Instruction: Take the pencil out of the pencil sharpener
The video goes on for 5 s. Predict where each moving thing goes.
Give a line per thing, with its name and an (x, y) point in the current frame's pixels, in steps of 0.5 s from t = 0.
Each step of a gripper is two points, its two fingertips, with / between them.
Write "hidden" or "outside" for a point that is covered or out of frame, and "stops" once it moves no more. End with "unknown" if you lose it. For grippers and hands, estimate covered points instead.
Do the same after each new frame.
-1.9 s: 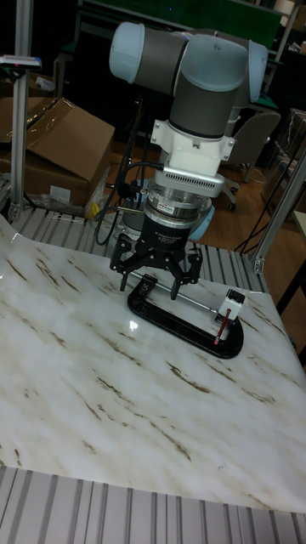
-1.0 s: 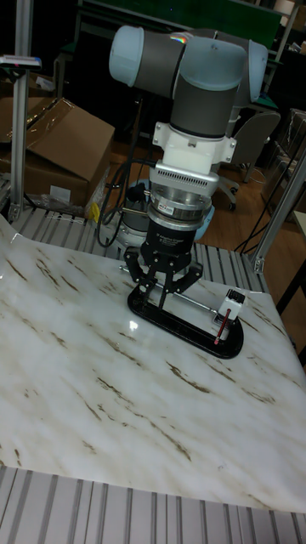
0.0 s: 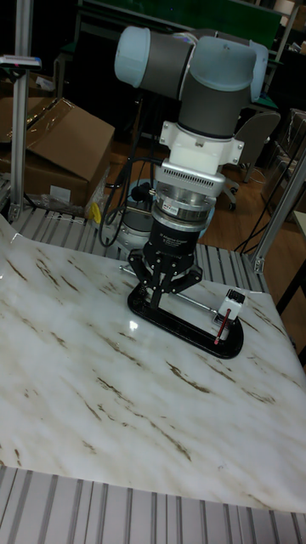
black two-finger gripper: (152, 307)/(156, 308) (154, 308)/(158, 309) (155, 309)/(158, 310) (154, 308)/(157, 309) (153, 308)/(157, 309) (154, 309)/(158, 310) (156, 310)/(160, 311) (157, 311)/(161, 312) (158, 312)/(162, 313) stops

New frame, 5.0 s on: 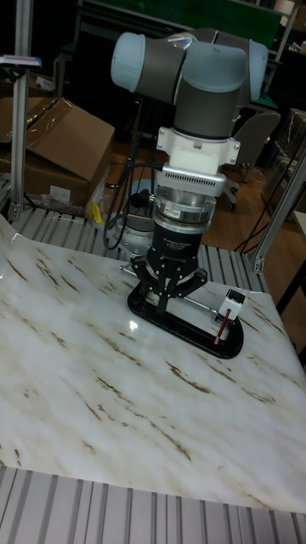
black two-finger gripper: (159, 313)/(163, 314) (178, 326)/(182, 327) (194, 336)/(200, 337) (205, 341)/(214, 342) (214, 345)/(226, 347) (211, 346)/(224, 349) (209, 347)/(222, 351) (211, 343)/(225, 346) (213, 339)/(227, 342) (213, 336)/(228, 339) (212, 333)/(227, 337)

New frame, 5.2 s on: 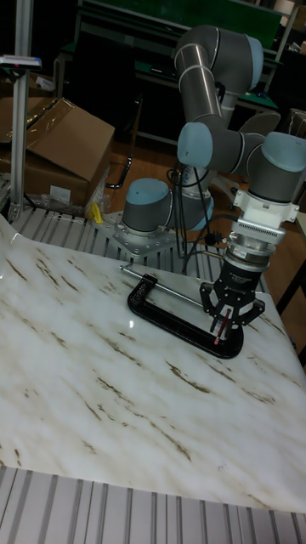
red pencil with pink eraser: (223, 325) (223, 325) (223, 325) (223, 325) (223, 325) (222, 325) (221, 326) (220, 327) (217, 332) (211, 335) (198, 337)
black two-finger gripper: (211, 331)/(226, 336) (213, 331)/(227, 335) (214, 330)/(227, 334) (215, 329)/(228, 334) (216, 330)/(225, 333) (216, 331)/(223, 333) (215, 332)/(221, 335) (214, 334)/(220, 336) (212, 338)/(218, 340) (206, 341)/(212, 343) (195, 343)/(201, 344)

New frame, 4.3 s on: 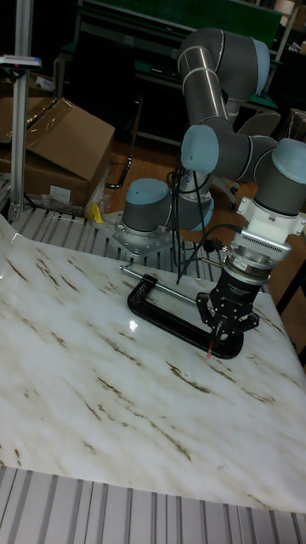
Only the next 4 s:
red pencil with pink eraser: (216, 334) (203, 336) (191, 338) (176, 339) (150, 341) (125, 343) (115, 354) (113, 359) (113, 359)
black two-finger gripper: (210, 340)/(216, 343) (199, 342)/(205, 344) (188, 344)/(195, 344) (174, 346)/(181, 346) (147, 349)/(154, 350) (121, 353)/(128, 353) (112, 355)/(123, 357) (110, 347)/(122, 349) (110, 331)/(119, 333)

